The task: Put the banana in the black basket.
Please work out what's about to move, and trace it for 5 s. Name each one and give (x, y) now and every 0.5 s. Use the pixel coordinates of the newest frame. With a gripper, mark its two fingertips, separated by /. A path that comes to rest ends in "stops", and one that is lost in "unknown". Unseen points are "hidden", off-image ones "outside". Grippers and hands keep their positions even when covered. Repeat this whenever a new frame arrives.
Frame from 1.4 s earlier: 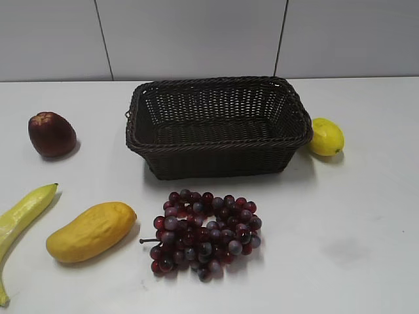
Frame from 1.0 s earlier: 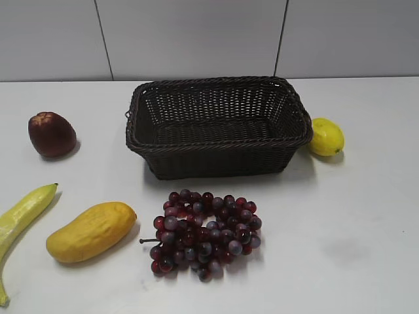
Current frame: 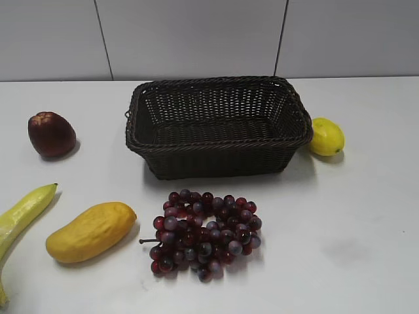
yellow banana: (17, 228) (17, 228) (17, 228) (17, 222) (11, 70) (69, 5) (194, 45) (218, 112) (203, 134) (201, 138) (201, 139)
robot's left gripper: outside outside outside/(18, 246) outside/(19, 244) outside/(9, 88) outside (201, 19)/(221, 33) (199, 79)/(229, 99) (166, 28)/(197, 45) (33, 97)/(69, 101) outside/(18, 138)

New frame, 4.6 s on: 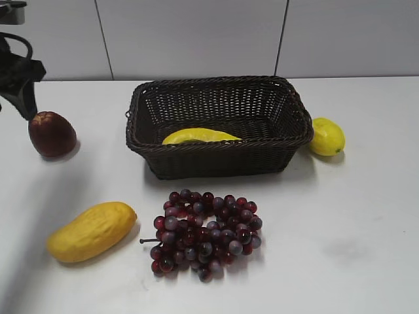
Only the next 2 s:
robot's left gripper: (4, 113)/(42, 116) outside/(4, 155) outside outside outside

